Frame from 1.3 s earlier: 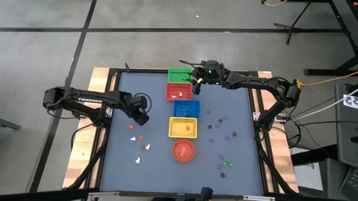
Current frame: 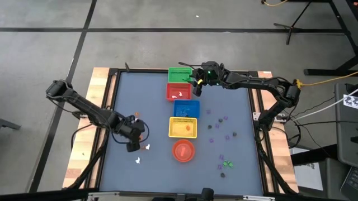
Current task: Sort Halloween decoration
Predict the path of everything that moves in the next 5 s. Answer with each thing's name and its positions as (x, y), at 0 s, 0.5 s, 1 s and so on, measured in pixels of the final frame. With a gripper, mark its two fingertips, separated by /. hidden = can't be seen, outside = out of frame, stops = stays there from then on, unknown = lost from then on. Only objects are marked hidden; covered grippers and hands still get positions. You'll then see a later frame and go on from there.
robot's left gripper: (140, 135)/(141, 139) (142, 136)/(142, 141) (141, 136)/(142, 141) (143, 136)/(143, 141) (143, 136)/(143, 141) (143, 137)/(143, 140) (148, 135)/(149, 138) (164, 126)/(164, 129) (175, 120)/(175, 123) (175, 126)/(175, 129) (156, 135)/(157, 137)

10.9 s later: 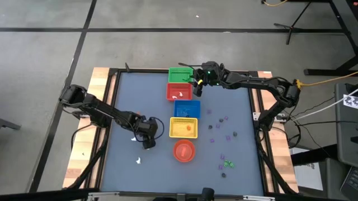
robot's left gripper: (152, 134)/(153, 137) (152, 136)/(152, 137) (152, 136)/(152, 137) (158, 135)/(158, 135) (172, 120)/(172, 121) (179, 123)/(179, 125) (178, 120)/(179, 124) (173, 111)/(173, 115) (170, 105)/(169, 109) stops
robot's right gripper: (189, 82)/(190, 77) (189, 82)/(190, 77) (189, 82)/(190, 77) (189, 82)/(190, 77) (189, 82)/(190, 77) (189, 82)/(190, 77) (189, 83)/(191, 78) (199, 84)/(201, 79) (212, 94)/(214, 89) (211, 98)/(212, 93) (215, 105)/(216, 101)

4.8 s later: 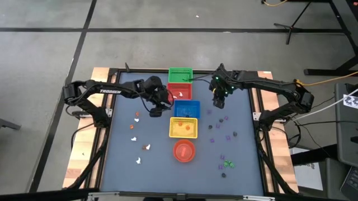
robot's right gripper: (213, 101)/(214, 96) (213, 111)/(214, 106) (213, 111)/(214, 106) (213, 111)/(213, 106) (211, 110)/(212, 105) (201, 106)/(202, 100) (200, 106)/(201, 100) (210, 110)/(210, 105) (214, 126)/(214, 121) (210, 129)/(210, 124) (210, 130)/(210, 124)

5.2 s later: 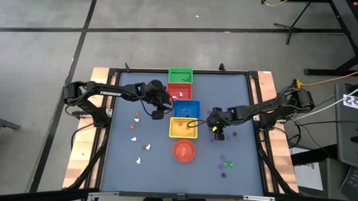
robot's right gripper: (210, 130)/(209, 124) (211, 130)/(210, 125) (210, 130)/(210, 125) (210, 129)/(210, 126) (208, 128)/(208, 125) (202, 118)/(202, 115) (195, 113)/(196, 110) (195, 110)/(195, 106) (198, 111)/(199, 104) (209, 125)/(209, 118) (211, 138)/(211, 131)

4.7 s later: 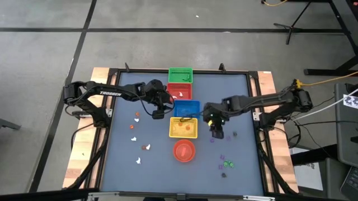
robot's right gripper: (210, 132)/(210, 126) (211, 141)/(210, 134) (212, 144)/(211, 137) (212, 143)/(211, 136) (212, 144)/(211, 138) (213, 145)/(212, 139) (213, 143)/(212, 141) (213, 142)/(212, 141) (206, 144)/(206, 142) (193, 147)/(192, 145) (190, 148)/(189, 146)

